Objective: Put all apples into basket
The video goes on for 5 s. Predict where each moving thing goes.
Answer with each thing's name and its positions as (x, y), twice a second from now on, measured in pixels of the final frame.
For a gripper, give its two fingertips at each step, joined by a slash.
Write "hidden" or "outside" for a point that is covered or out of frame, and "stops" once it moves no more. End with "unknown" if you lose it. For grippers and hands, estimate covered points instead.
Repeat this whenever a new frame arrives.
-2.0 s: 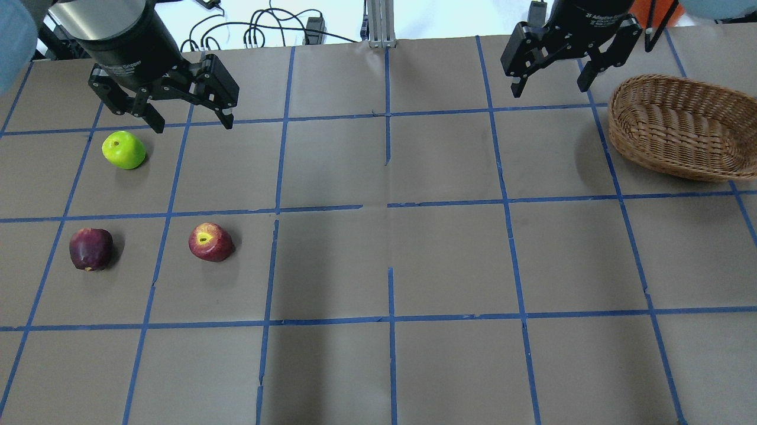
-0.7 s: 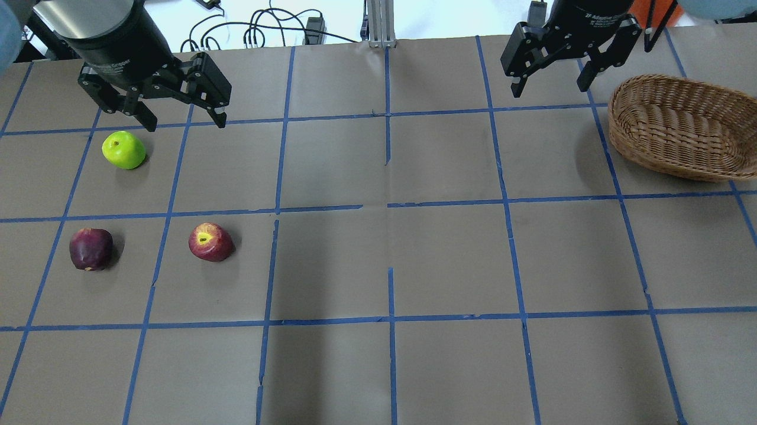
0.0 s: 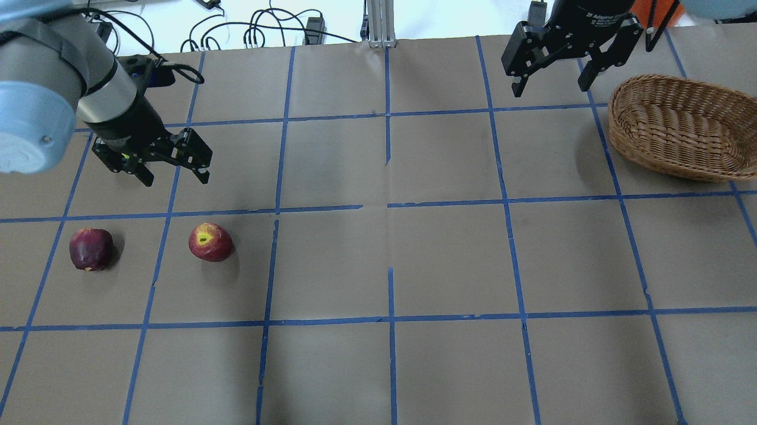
red apple with yellow top: (211, 242) (211, 242) (217, 242) (268, 221) (318, 200) (367, 193) (399, 202) stops
robot's left gripper: (154, 181)/(206, 178) (174, 232)/(217, 230) (197, 245)/(235, 242) (204, 232)/(237, 228) (276, 191)/(309, 179) (363, 206)/(395, 191) (375, 204)/(413, 187) (294, 179)/(334, 165) (173, 181)/(215, 177) (72, 200)/(115, 202) (44, 228)/(84, 231)
robot's right gripper: (517, 93)/(578, 88) (517, 93)/(578, 89) (518, 94)/(578, 89) (521, 92)/(582, 87) (521, 91)/(582, 86) (520, 91)/(581, 86) (525, 84)/(586, 80) (490, 93)/(545, 92) (399, 131)/(446, 133) (375, 165)/(417, 166) (378, 190)/(418, 190)

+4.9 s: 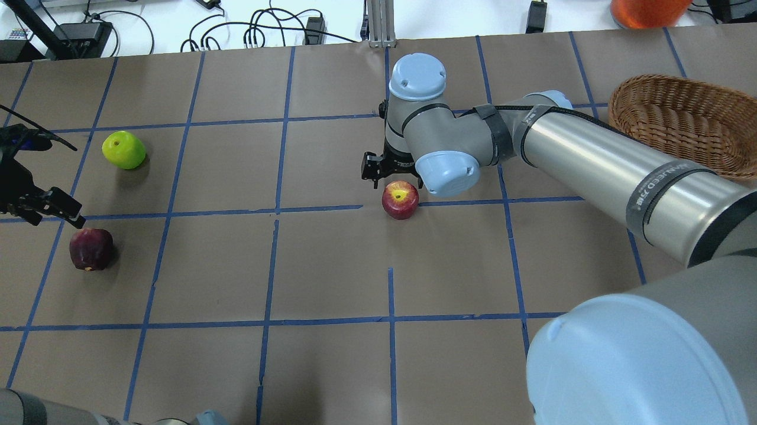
red apple with yellow top: (400, 199) (408, 197) (455, 172) (531, 146) (683, 115) (727, 112) (712, 116) stops
dark red apple: (91, 249) (91, 249) (90, 249) (111, 238) (182, 199) (284, 177) (350, 185) (393, 204) stops
robot's left gripper: (41, 221)/(82, 224) (69, 248)/(106, 250) (80, 252)/(114, 254) (84, 243)/(115, 245) (156, 199)/(190, 195) (281, 186)/(313, 169) (366, 206)/(396, 188) (372, 211)/(408, 190) (354, 189)/(390, 167) (247, 157)/(285, 140) (133, 138)/(173, 135)
robot's right gripper: (377, 185)/(417, 185) (381, 203)/(418, 203) (403, 183)/(439, 180) (584, 127)/(620, 119) (703, 107)/(737, 94) (712, 114)/(749, 102) (711, 84)/(752, 70) (626, 78)/(666, 67) (522, 91)/(563, 85) (430, 127)/(468, 116) (377, 172)/(411, 153)

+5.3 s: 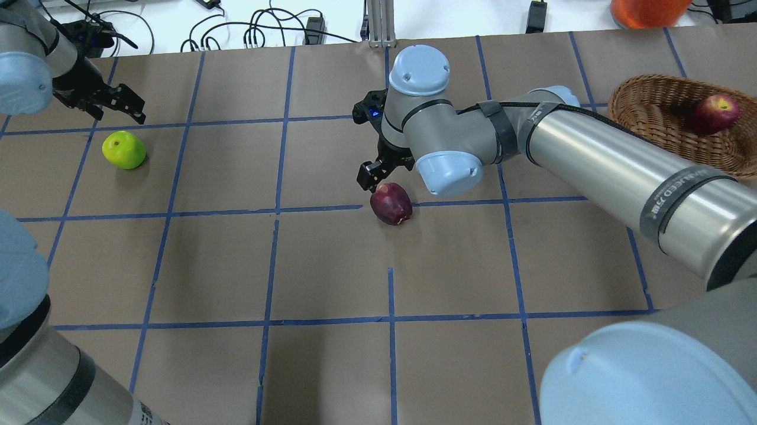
red apple with yellow top: (713, 113) (713, 113) (713, 113) (713, 113) (713, 113) (716, 114) (731, 113) (730, 114) (730, 114) hidden hidden
dark red apple: (392, 204) (393, 208) (468, 166) (551, 120) (631, 87) (681, 104) (694, 125) (692, 124) (691, 124) hidden hidden
green apple: (124, 150) (124, 150) (133, 145) (143, 139) (171, 134) (271, 148) (375, 203) (382, 205) stops
robot's left gripper: (102, 117)/(141, 121) (97, 134)/(132, 139) (109, 151)/(142, 155) (109, 149)/(138, 151) (157, 138)/(192, 134) (277, 159)/(314, 150) (357, 207)/(391, 197) (366, 214)/(404, 197) (318, 197)/(361, 179) (233, 188)/(289, 175) (210, 147)/(269, 134)
robot's right gripper: (372, 189)/(406, 170) (373, 221)/(405, 200) (382, 209)/(410, 195) (477, 122)/(512, 116) (614, 94)/(651, 88) (667, 119)/(701, 113) (675, 121)/(716, 114) (651, 102)/(694, 92) (569, 108)/(612, 103) (446, 148)/(491, 148) (375, 186)/(419, 188)

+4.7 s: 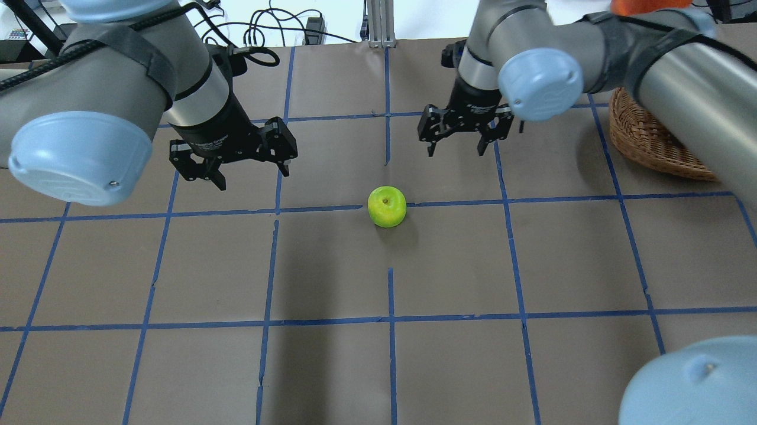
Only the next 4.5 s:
green apple: (387, 207) (387, 207) (393, 208) (428, 180) (554, 112) (640, 91) (658, 93) (663, 99) stops
robot's left gripper: (218, 162)/(276, 149) (205, 134)/(266, 121) (204, 123)/(265, 117) stops
robot's right gripper: (399, 167)/(444, 168) (367, 195)/(409, 198) (374, 206)/(415, 206) (398, 185)/(434, 181) (540, 113)/(576, 102) (624, 96)/(656, 80) (640, 107)/(676, 90) (602, 95)/(644, 80) (496, 129)/(553, 118) (488, 116)/(547, 106)

